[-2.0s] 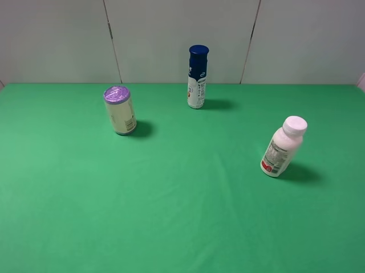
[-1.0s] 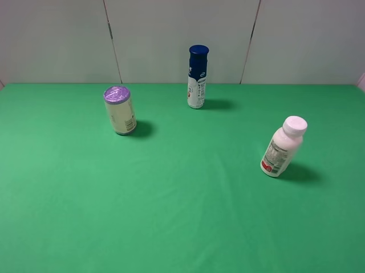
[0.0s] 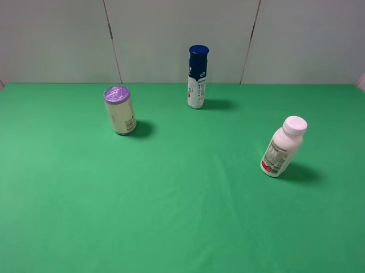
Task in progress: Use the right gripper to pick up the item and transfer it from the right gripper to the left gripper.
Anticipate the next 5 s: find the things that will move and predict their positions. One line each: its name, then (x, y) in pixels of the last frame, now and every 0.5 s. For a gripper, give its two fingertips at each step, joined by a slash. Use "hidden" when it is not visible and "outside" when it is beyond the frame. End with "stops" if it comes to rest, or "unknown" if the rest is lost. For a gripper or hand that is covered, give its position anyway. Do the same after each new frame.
white plastic bottle: (283, 147) (283, 147) (283, 147) (283, 147) (283, 147) (283, 147) (283, 147) (283, 147) (284, 148) (286, 147) (288, 139)
right gripper: outside outside outside (275, 106)/(324, 100) (278, 121)/(323, 116) (272, 137)/(315, 132) (266, 145)/(307, 140) (265, 145)/(306, 140) (269, 145)/(300, 140) (271, 144)/(300, 139) (273, 136)/(304, 131)

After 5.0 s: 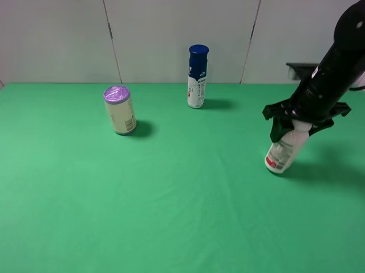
white plastic bottle: (289, 143) (284, 94) (249, 77) (213, 60) (177, 43) (171, 41) (170, 42) (170, 43) (166, 31) (164, 20) (165, 22)
left gripper: outside outside outside outside outside outside outside outside (33, 72)/(0, 28) (45, 61)/(17, 19) (62, 47)/(41, 4)
right gripper: (274, 140)/(304, 135) (269, 87)/(302, 88) (233, 65)/(266, 71) (198, 44)/(229, 53) (163, 23)/(193, 36) (155, 19)/(186, 34) (154, 20)/(186, 34) (153, 20)/(186, 35) (149, 10)/(184, 23) (146, 0)/(182, 12) (147, 0)/(183, 14)

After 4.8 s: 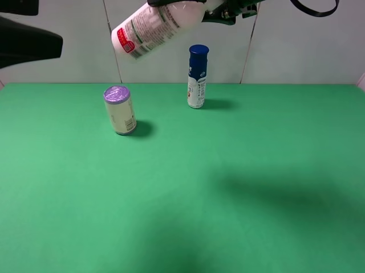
white plastic bottle: (165, 21) (166, 25) (166, 28) (164, 32) (172, 45) (181, 62) (182, 80) (179, 81) (176, 79) (175, 79) (173, 79)
left gripper: (62, 46)/(38, 6) (64, 48)/(46, 1) (75, 53)/(61, 0) (81, 53)/(69, 0) (96, 65)/(88, 11) (113, 78)/(109, 27) (121, 96)/(119, 49) (126, 104)/(124, 55) (135, 97)/(130, 47) (139, 100)/(133, 50) (139, 111)/(134, 61)
right gripper: (147, 0)/(183, 13) (148, 1)/(184, 16) (147, 5)/(183, 19) (146, 8)/(182, 22) (153, 24)/(185, 33) (163, 47)/(190, 50) (166, 66)/(190, 68) (162, 66)/(186, 70) (159, 65)/(183, 69) (156, 64)/(182, 69) (155, 63)/(180, 68)

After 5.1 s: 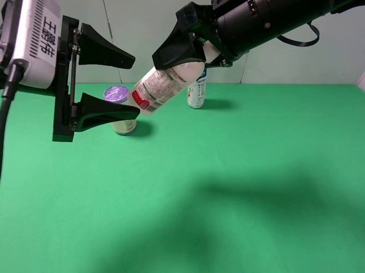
white plastic bottle: (173, 78) (172, 80) (170, 80) (169, 78) (168, 76) (167, 76) (167, 76) (166, 74) (166, 71) stops
left gripper: (139, 113)/(134, 63) (139, 111)/(133, 63) (143, 111)/(136, 65) (150, 112)/(143, 68) (157, 114)/(150, 71) (164, 111)/(154, 67) (171, 107)/(158, 60) (169, 106)/(158, 62) (168, 103)/(158, 65) stops
right gripper: (155, 63)/(180, 68) (153, 65)/(178, 70) (151, 64)/(177, 70) (150, 63)/(176, 69) (148, 61)/(175, 68) (147, 61)/(175, 68) (147, 61)/(175, 68) (147, 60)/(174, 67) stops

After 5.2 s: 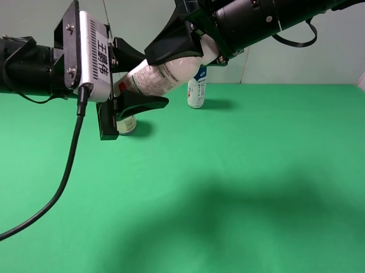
white plastic bottle: (165, 71) (167, 68) (167, 68) (167, 68) (167, 67) (167, 67) (167, 67) (167, 67) (167, 67) (167, 67) (149, 65)
left gripper: (168, 102)/(157, 66) (169, 102)/(158, 67) (169, 103)/(158, 67) (169, 102)/(158, 67) (169, 102)/(158, 67) (169, 102)/(158, 67) (169, 102)/(158, 67) (169, 102)/(158, 67) (169, 102)/(158, 67) (169, 102)/(158, 67) (157, 96)/(141, 70)
right gripper: (147, 57)/(174, 64) (134, 39)/(190, 58) (151, 14)/(198, 25) (235, 0)/(278, 6) (319, 32)/(350, 30) (363, 66)/(364, 63) outside outside outside outside outside

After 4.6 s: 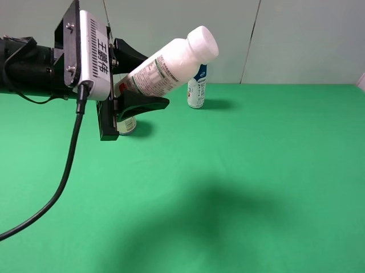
white plastic bottle: (167, 67) (145, 65) (123, 62) (111, 80) (109, 94) (87, 118) (67, 150) (65, 167) (60, 163) (62, 161) (63, 160)
left gripper: (169, 102)/(158, 67) (154, 95)/(137, 71) (138, 87)/(115, 74) (128, 100)/(103, 92) (125, 111)/(101, 103) (106, 132)/(80, 125) (88, 161)/(61, 156) (85, 175)/(60, 172) (80, 169)/(56, 167) (80, 167)/(57, 165) (81, 166)/(58, 164)

